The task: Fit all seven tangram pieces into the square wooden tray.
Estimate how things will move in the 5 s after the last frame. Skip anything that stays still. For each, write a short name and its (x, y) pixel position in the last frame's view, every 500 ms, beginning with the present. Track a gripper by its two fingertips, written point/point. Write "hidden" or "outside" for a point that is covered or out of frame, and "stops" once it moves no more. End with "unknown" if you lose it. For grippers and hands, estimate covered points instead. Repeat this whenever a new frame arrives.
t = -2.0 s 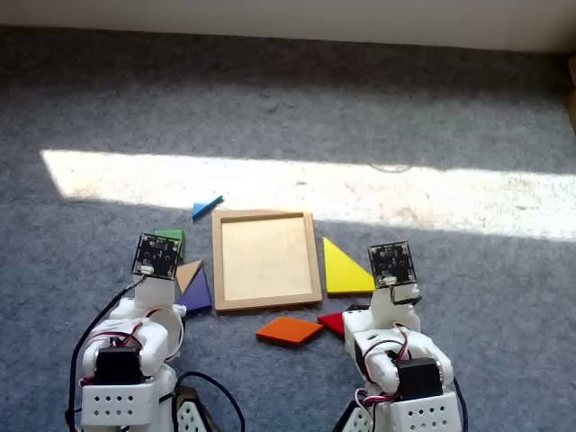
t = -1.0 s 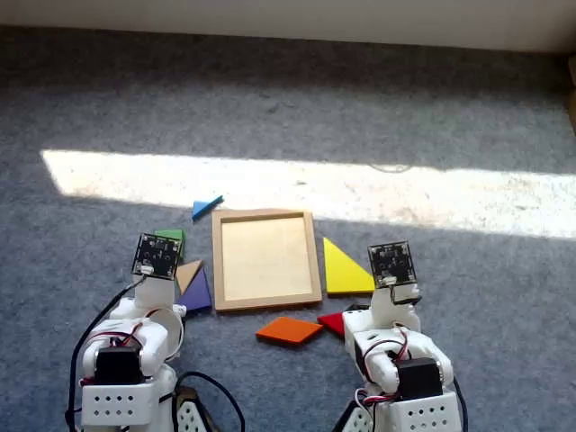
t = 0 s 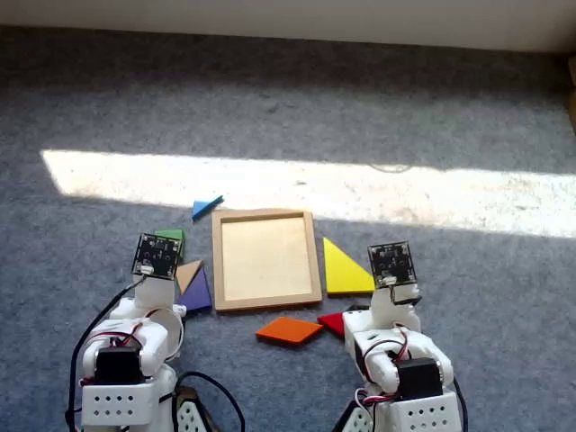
yellow large triangle: (343, 272) (343, 272) (343, 272) (343, 272) hidden hidden hidden hidden hidden (341, 239) hidden
square wooden tray: (266, 259) (266, 259) (266, 259) (266, 259) (265, 258) (262, 257) (261, 257) (259, 256) stops
right gripper: (354, 308)/(364, 307) (369, 283)/(379, 282) (359, 270)/(368, 268) (335, 277)/(352, 269) (326, 285)/(358, 267) (324, 283)/(359, 265) (324, 282)/(358, 265) (323, 279)/(356, 266) (327, 273)/(357, 262) (342, 265)/(367, 258) (334, 245)/(364, 239)

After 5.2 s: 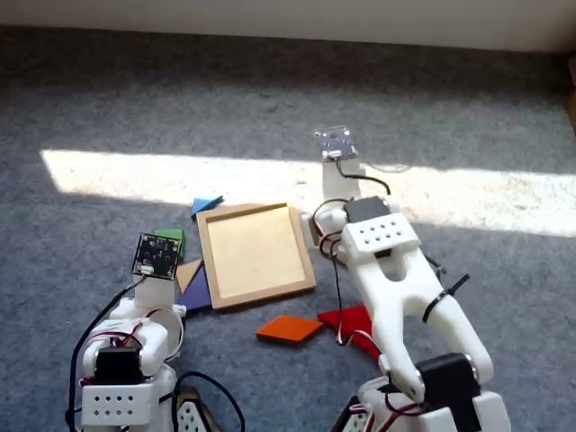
yellow large triangle: hidden (341, 239) (343, 239) (349, 232) (313, 244) (287, 249) (279, 249) (280, 248) (281, 248) (284, 247) (286, 247)
right gripper: (325, 234)/(359, 227) (320, 236)/(358, 227) (323, 235)/(355, 228) (330, 228)/(360, 222) (293, 241)/(324, 231) (268, 247)/(299, 236) (262, 247)/(293, 237) (258, 239)/(299, 224) (261, 250)/(302, 237) (268, 245)/(307, 234) (280, 245)/(318, 234)

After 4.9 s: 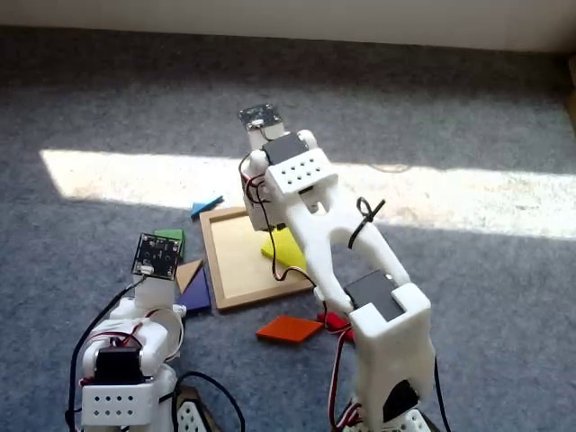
red large triangle: (360, 328) (360, 328) (360, 328) (360, 328) (363, 324) (380, 355) (381, 357) (380, 358) (379, 359) (370, 361) (356, 363)
right gripper: (274, 237)/(312, 226) (304, 280)/(342, 266) (335, 323)/(372, 305) (341, 337)/(380, 315) (347, 329)/(378, 312) (358, 336)/(383, 322) (361, 335)/(388, 322) (367, 337)/(392, 326) (373, 340)/(396, 332) (369, 338)/(392, 329) (359, 335)/(382, 324)

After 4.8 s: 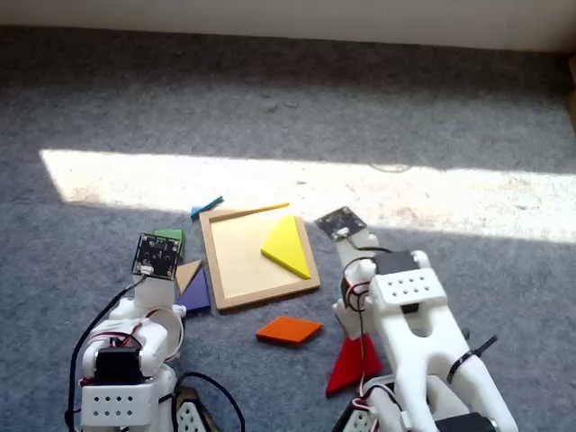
red large triangle: (356, 363) (356, 363) (342, 337) (333, 303) (331, 296) (331, 296) (331, 296) (329, 295) (327, 293) hidden hidden
right gripper: (358, 332)/(382, 321) (360, 339)/(382, 328) (352, 342)/(367, 332) (344, 310)/(360, 300) (347, 309)/(365, 299) (337, 301)/(365, 298) (322, 293)/(356, 297) (319, 292)/(342, 295) (318, 287)/(330, 287) (314, 277)/(323, 273) (310, 267)/(317, 259)

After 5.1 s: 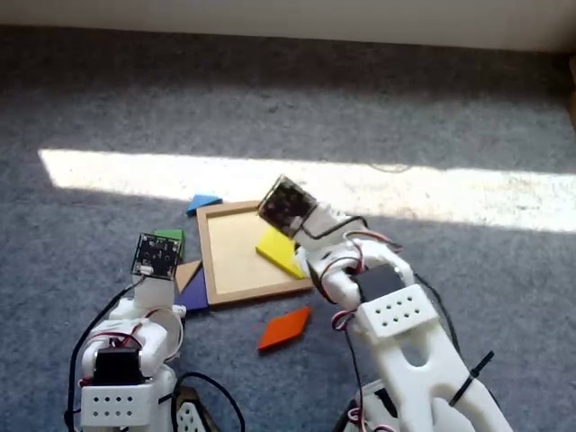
right gripper: (309, 265)/(316, 257) (272, 241)/(273, 229) (249, 232)/(248, 220) (247, 235)/(244, 214) (244, 230)/(244, 205) (256, 270)/(260, 244) (268, 310)/(277, 283) (276, 343)/(287, 315) (276, 346)/(285, 317) (278, 346)/(284, 318) (287, 334)/(294, 310)

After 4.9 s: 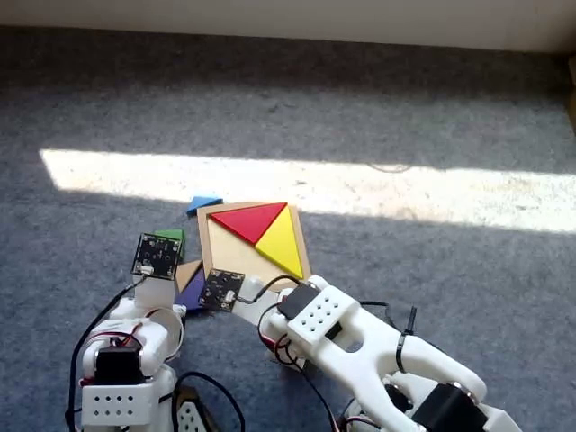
orange parallelogram: hidden (284, 294) (236, 239) (229, 251) (236, 257) (239, 259) (235, 254) (230, 248) (224, 242) stops
right gripper: (288, 341)/(293, 317) (281, 303)/(294, 283) (236, 253)/(256, 239) (226, 263)/(246, 249) (228, 256)/(252, 239) (242, 253)/(264, 238) (238, 256)/(258, 241) (234, 255)/(253, 242) (229, 245)/(248, 232) (269, 242)/(284, 233) (330, 247)/(342, 243)

